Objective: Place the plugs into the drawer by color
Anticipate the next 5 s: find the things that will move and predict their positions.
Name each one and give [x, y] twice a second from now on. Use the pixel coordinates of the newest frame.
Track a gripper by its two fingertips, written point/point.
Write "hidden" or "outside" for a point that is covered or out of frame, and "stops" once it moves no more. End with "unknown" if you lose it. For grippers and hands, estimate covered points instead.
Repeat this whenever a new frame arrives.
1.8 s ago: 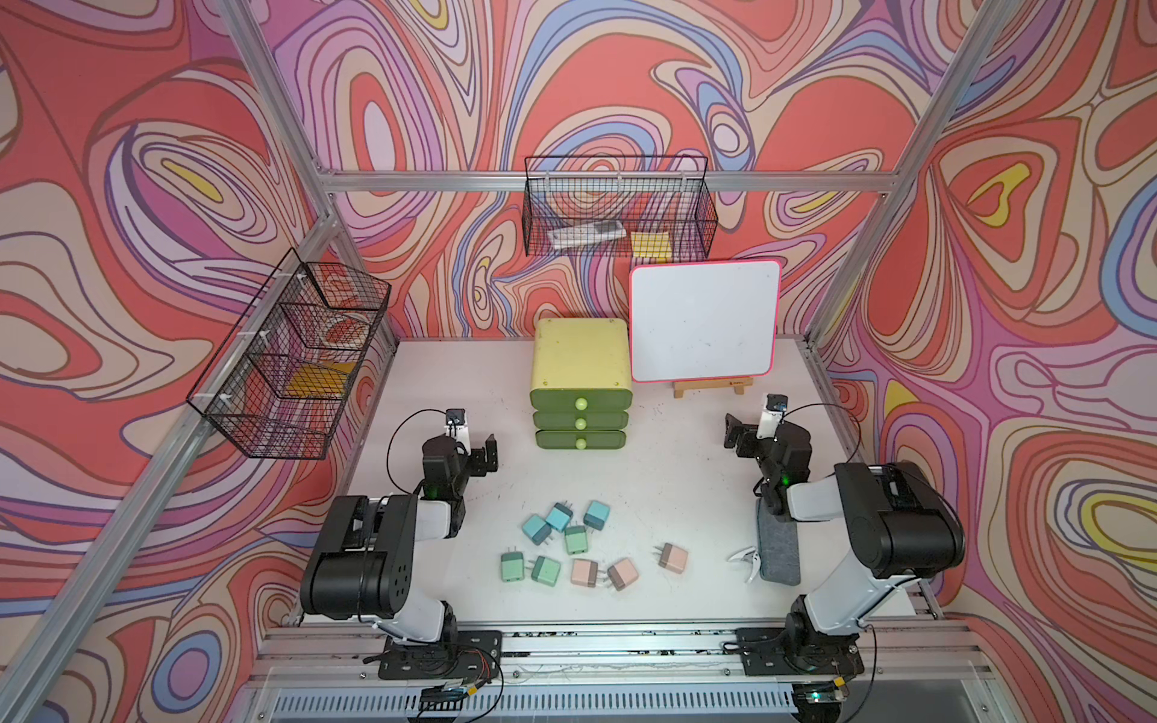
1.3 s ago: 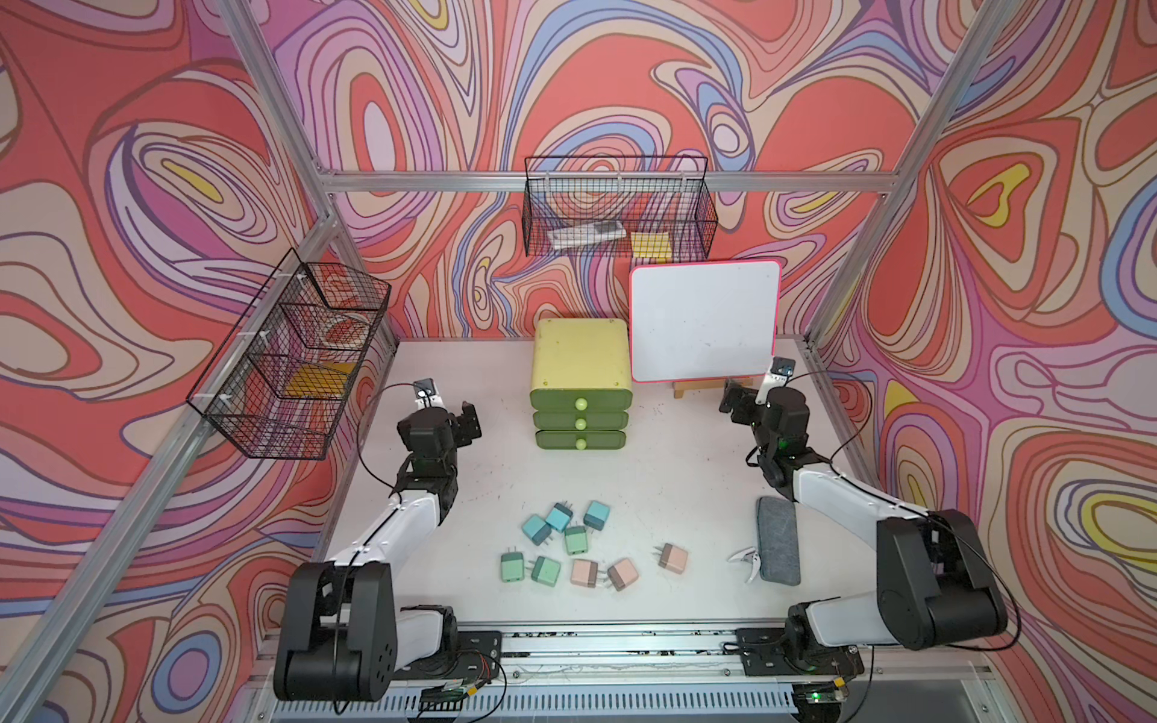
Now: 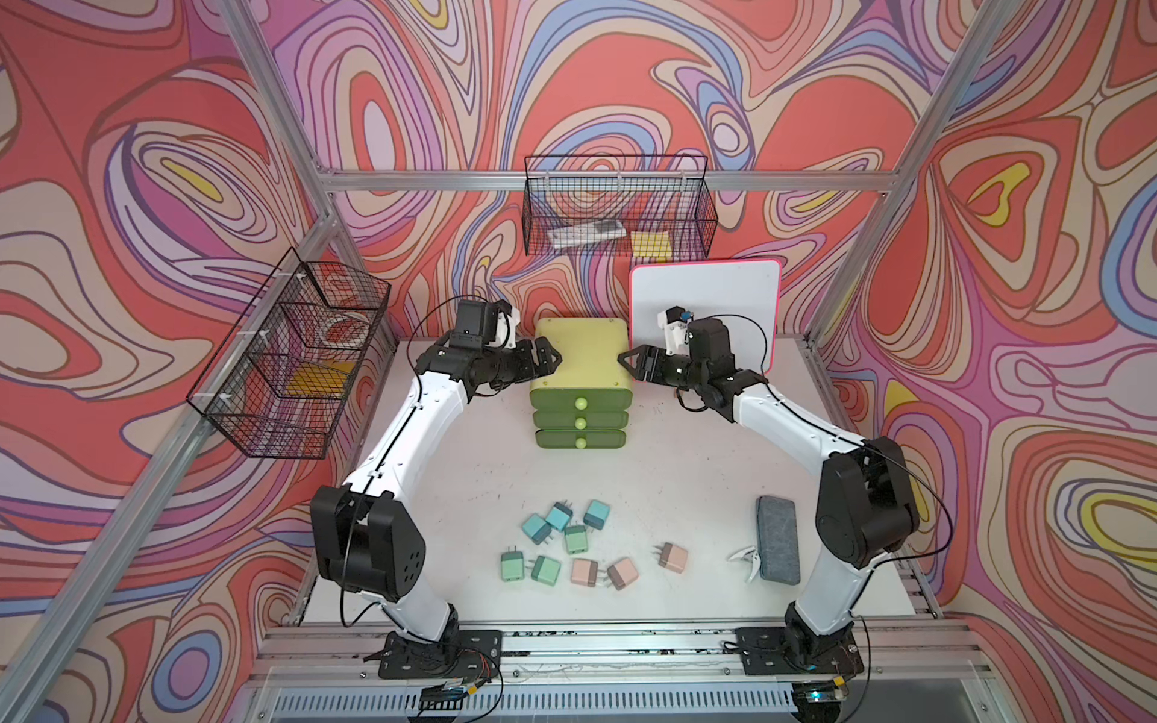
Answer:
yellow-green drawer cabinet: [580, 380] [580, 378] [568, 374] [565, 374] [561, 373] [556, 367] stops
green top drawer: [580, 389] [580, 387] [571, 380] [570, 380] [569, 378] [567, 371] stops
left gripper: [562, 361]/[548, 342] [557, 360]/[546, 340] [555, 372]/[541, 352] [549, 366]/[536, 345] [544, 358]/[531, 337] stops
right gripper: [618, 360]/[634, 347] [609, 351]/[624, 338] [586, 333]/[600, 322] [591, 364]/[602, 350] [591, 387]/[601, 372] [582, 382]/[594, 368] [583, 377]/[593, 367] [577, 377]/[587, 368] [568, 378]/[578, 369] stops

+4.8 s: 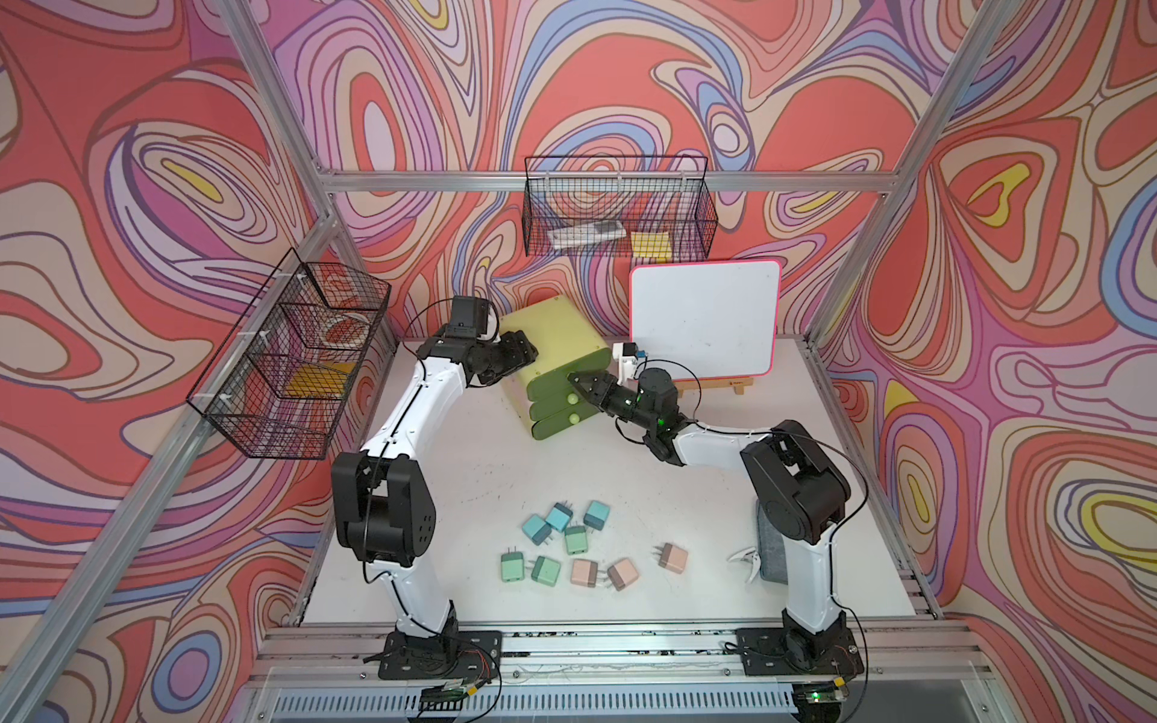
green top drawer: [566, 369] [571, 378] [576, 388] stops
left gripper: [539, 354]/[524, 333] [539, 354]/[524, 333] [539, 354]/[524, 333] [538, 355]/[524, 333] [536, 358]/[522, 336] [533, 365]/[519, 342] [533, 367]/[519, 344] [534, 369]/[519, 345] [535, 369]/[521, 345] [534, 386]/[526, 359] [534, 396]/[530, 367]
right gripper: [568, 380]/[577, 372] [575, 396]/[584, 389] [581, 414]/[591, 406] [583, 430]/[594, 421] [586, 467]/[599, 454] [586, 526]/[595, 504] [588, 528]/[595, 505] [589, 528]/[595, 505] [588, 521]/[598, 502] stops

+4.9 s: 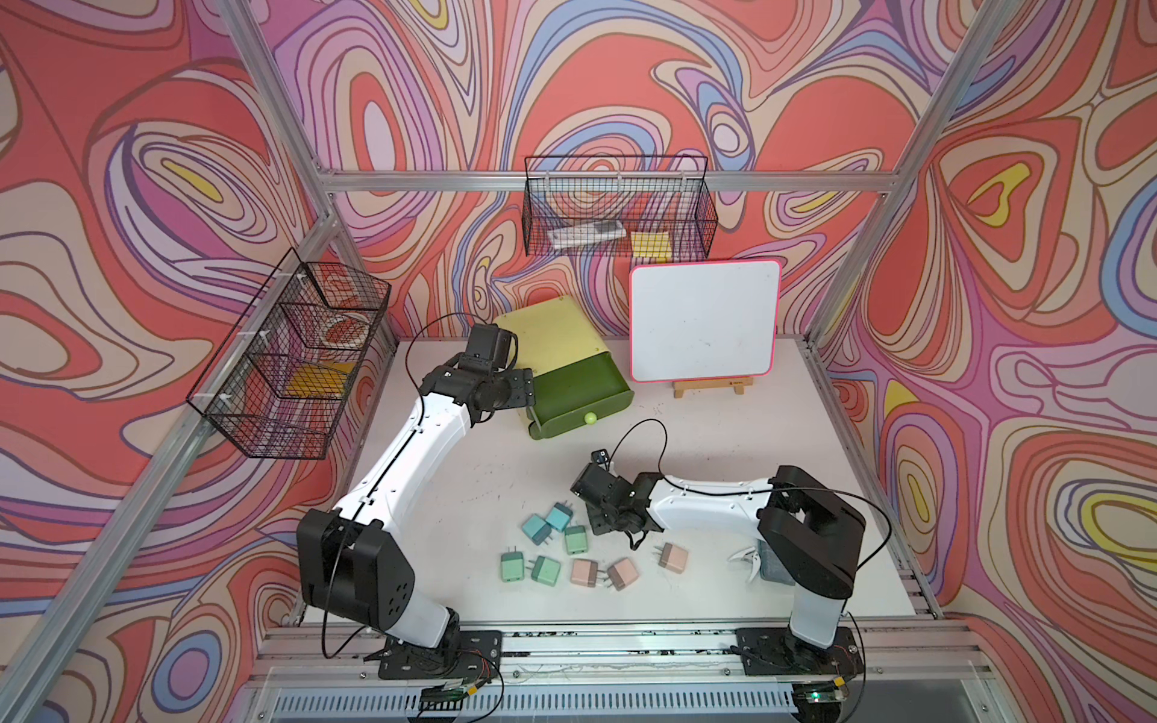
left gripper: [533, 399]/[530, 371] [536, 382]/[533, 354] [538, 365]/[536, 337] [541, 351]/[539, 324] [543, 354]/[540, 326] [544, 356]/[541, 327] stops
right gripper: [589, 524]/[598, 504] [591, 474]/[603, 458] [592, 425]/[607, 413] [593, 386]/[611, 376] [593, 389]/[612, 379] [593, 392]/[613, 381] [597, 392]/[616, 381] [573, 504]/[595, 490] [558, 527]/[569, 503] stops

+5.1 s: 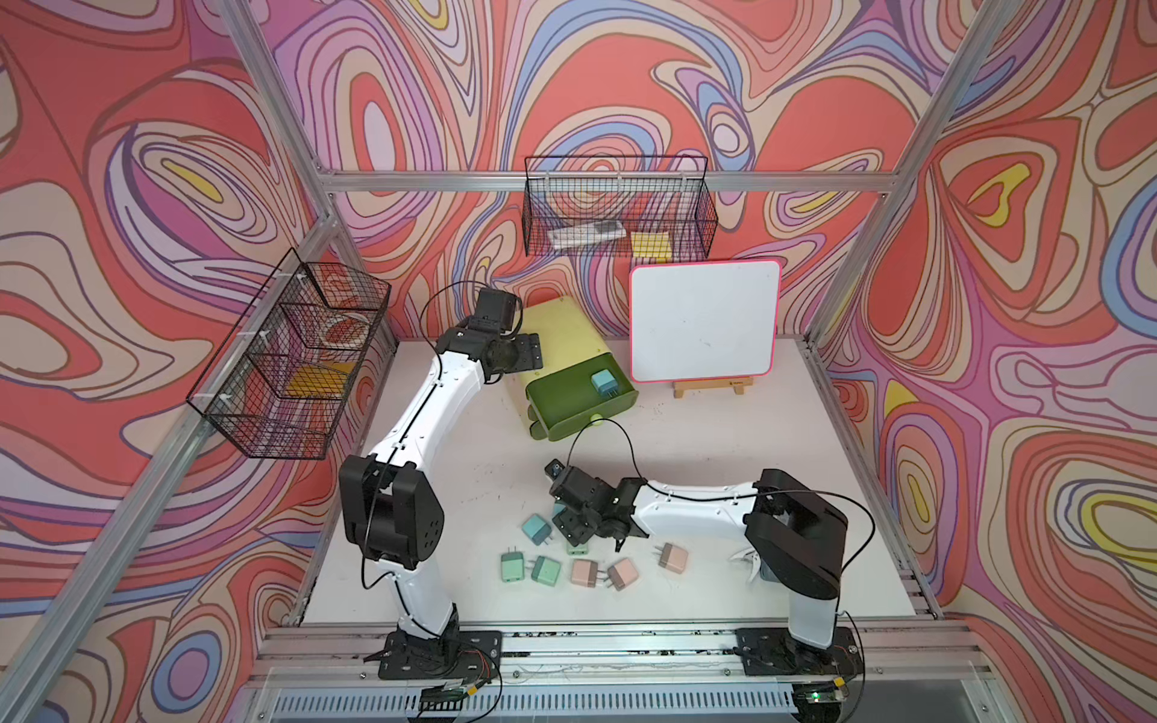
right gripper: [555, 524]/[566, 504] [560, 517]/[571, 497] [551, 513]/[566, 499] [548, 515]/[563, 500] [550, 512]/[565, 498] [559, 475]/[575, 465] [558, 408]/[576, 399] [554, 407]/[572, 398] [549, 409]/[567, 400] stops

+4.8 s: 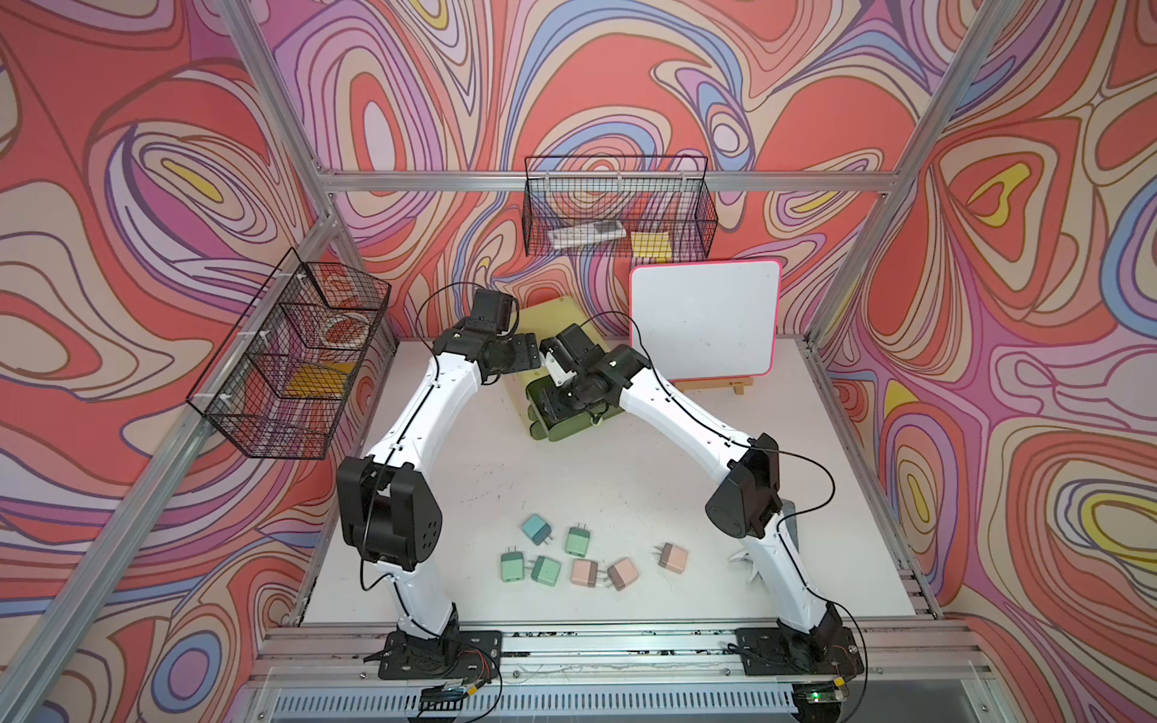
right gripper: [544, 416]/[564, 407] [544, 416]/[564, 407] [543, 416]/[567, 405] [547, 411]/[572, 401] [544, 453]/[568, 440] [531, 513]/[554, 498] [525, 538]/[547, 521] [525, 539]/[545, 522] [524, 529]/[542, 514] [522, 480]/[540, 468] [553, 421]/[573, 411]

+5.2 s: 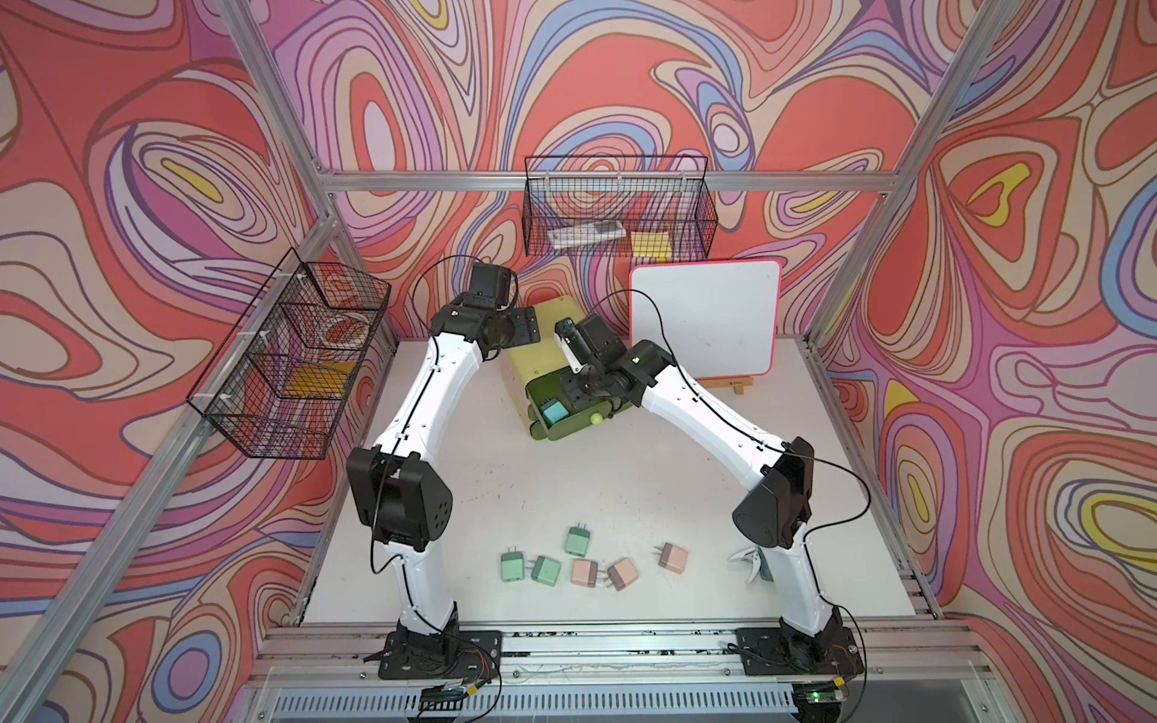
green top drawer: [582, 396] [582, 396] [582, 396] [582, 396] [582, 396] [582, 396] [582, 396] [580, 392] [573, 383] [567, 375] [562, 371]
right gripper: [566, 398]/[586, 389] [568, 399]/[588, 390] [564, 401]/[586, 392] [575, 402]/[598, 391] [598, 418]/[613, 409] [599, 430]/[608, 425] [595, 427]/[604, 421] [586, 421]/[595, 416] [571, 407]/[580, 401] [559, 402]/[569, 397] [550, 401]/[561, 396]

